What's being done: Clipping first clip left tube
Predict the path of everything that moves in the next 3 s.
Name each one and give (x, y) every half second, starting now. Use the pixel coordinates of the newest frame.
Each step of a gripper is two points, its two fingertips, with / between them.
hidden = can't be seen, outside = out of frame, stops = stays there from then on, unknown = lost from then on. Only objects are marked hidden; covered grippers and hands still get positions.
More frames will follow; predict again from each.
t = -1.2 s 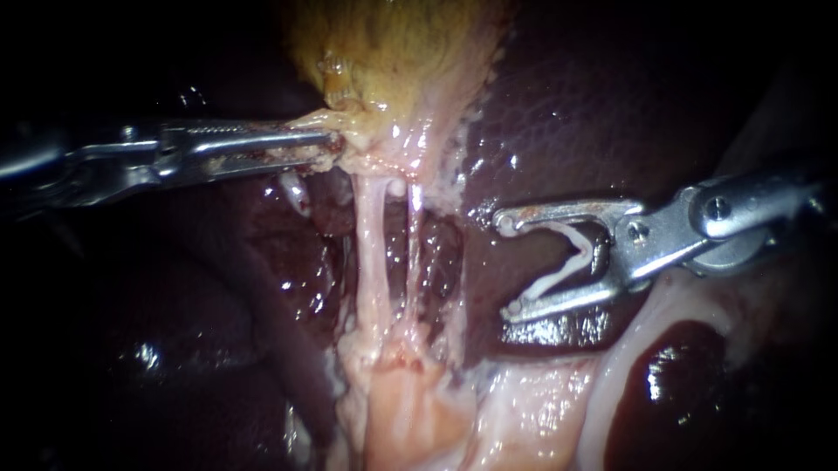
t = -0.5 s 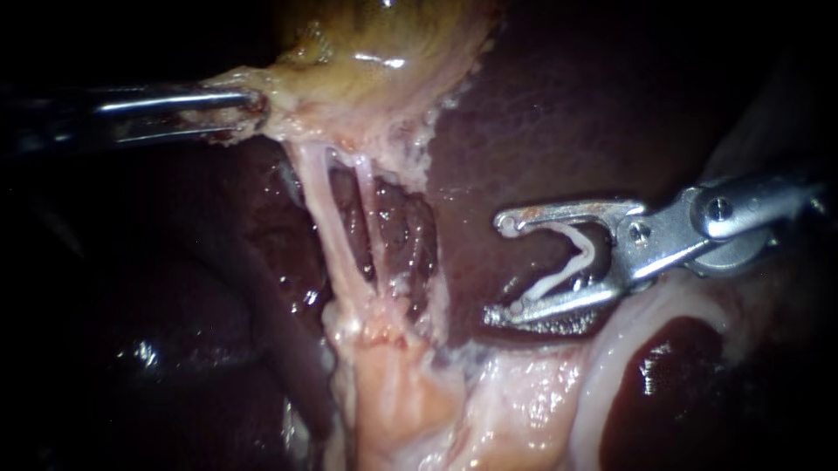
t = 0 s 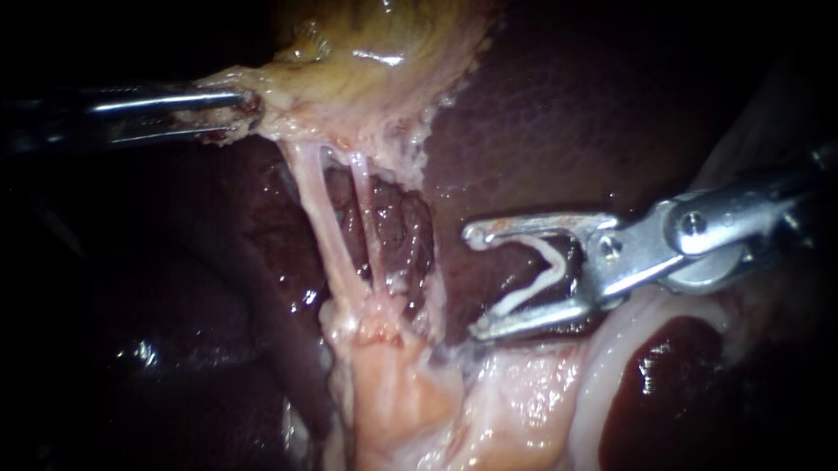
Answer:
white surgical clip: (522, 280) (433, 297) (401, 277) (367, 284) (350, 310) (333, 335) (319, 356)
thick pale tube: (329, 226) (330, 226) (331, 228) (329, 228) (322, 238) (316, 249) (310, 258)
thin pink tube: (369, 228) (371, 228) (371, 228) (360, 229) (358, 236) (356, 243) (355, 249)
left gripper: (255, 98)/(253, 122) (258, 99)/(255, 123) (262, 103)/(259, 126) (262, 106)/(259, 128) (261, 110)/(258, 132) (260, 113)/(257, 136) (259, 116)/(257, 139)
right gripper: (465, 233)/(471, 334) (385, 250)/(381, 348) (360, 237)/(350, 326) (330, 245)/(322, 336) (308, 279)/(303, 353) (286, 313)/(285, 370) (268, 340)/(270, 383)

